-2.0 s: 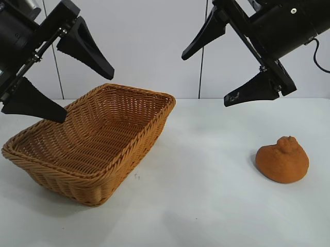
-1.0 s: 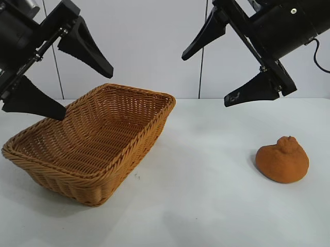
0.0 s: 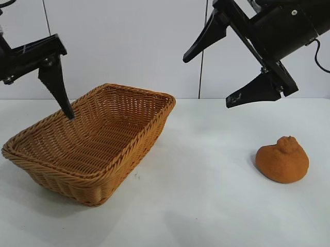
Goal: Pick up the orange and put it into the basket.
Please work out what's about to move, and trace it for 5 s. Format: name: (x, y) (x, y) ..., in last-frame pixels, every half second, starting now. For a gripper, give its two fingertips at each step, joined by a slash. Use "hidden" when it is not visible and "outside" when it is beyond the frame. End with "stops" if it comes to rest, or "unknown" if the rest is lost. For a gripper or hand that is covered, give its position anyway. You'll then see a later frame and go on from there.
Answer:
wicker basket: (91, 144) (91, 144) (91, 144) (91, 144) (106, 142) (118, 129) (122, 120) (132, 138) (137, 151) (139, 154) (139, 154)
left gripper: (72, 119)/(0, 144) (76, 134)/(10, 180) (79, 163)/(23, 206) (74, 174)/(37, 207) (59, 177)/(51, 190) (62, 146)/(57, 157) (57, 134)/(49, 139) (62, 142)/(51, 141) (69, 155)/(57, 152) (84, 156)/(44, 158) (80, 103)/(31, 111)

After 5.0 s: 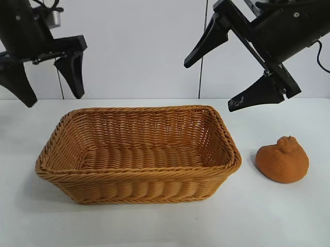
plush orange: (282, 161) (282, 161) (282, 161) (282, 161) (282, 161) (282, 161) (282, 161) (283, 161) (285, 163) (292, 136) (291, 84)
left gripper: (79, 98)/(30, 107) (12, 93)/(1, 101) outside outside outside outside outside outside outside outside outside
right gripper: (186, 66)/(229, 108) (186, 66)/(229, 108) (186, 67)/(230, 109) (186, 68)/(230, 110) (187, 66)/(232, 107) (202, 67)/(251, 101) (241, 89)/(297, 110) (259, 122)/(310, 138) (267, 157)/(303, 163) (289, 134)/(300, 132) (288, 83)/(300, 80)

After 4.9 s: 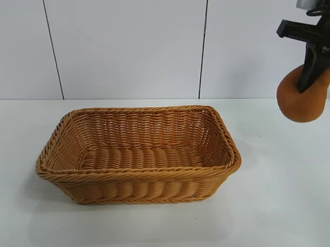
plush orange: (303, 93) (253, 58) (208, 93) (164, 129) (137, 155) stops
right gripper: (301, 92)/(312, 89) (250, 57)/(262, 53) (206, 94)/(218, 90) (162, 131)/(174, 126) (122, 146)/(164, 145) (125, 90)/(180, 87) (202, 64)/(252, 64) (274, 58)/(325, 61) (289, 84)/(329, 86) outside outside

